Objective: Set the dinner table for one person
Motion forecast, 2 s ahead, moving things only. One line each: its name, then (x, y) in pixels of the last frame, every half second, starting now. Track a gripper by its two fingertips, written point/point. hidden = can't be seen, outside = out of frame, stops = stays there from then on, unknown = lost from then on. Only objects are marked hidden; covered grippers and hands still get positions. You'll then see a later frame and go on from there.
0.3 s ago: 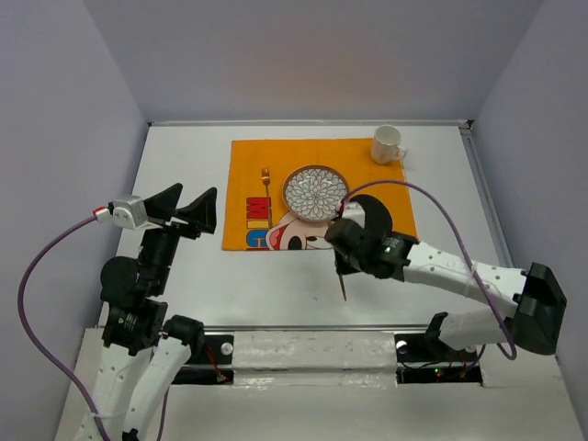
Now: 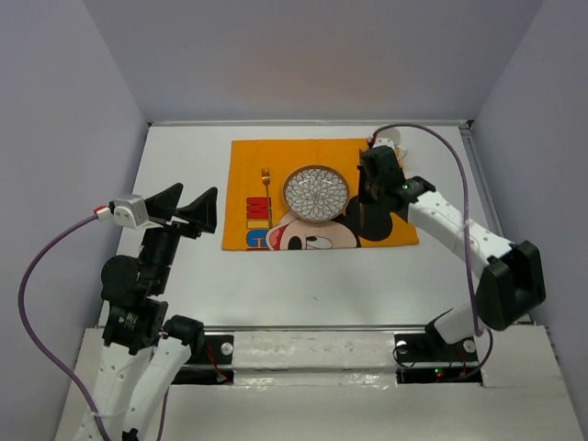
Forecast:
robot's right gripper: (360, 193)/(360, 193) (359, 188)/(359, 188) (363, 190)/(363, 190) (361, 192)/(366, 192) (359, 175)/(372, 175)

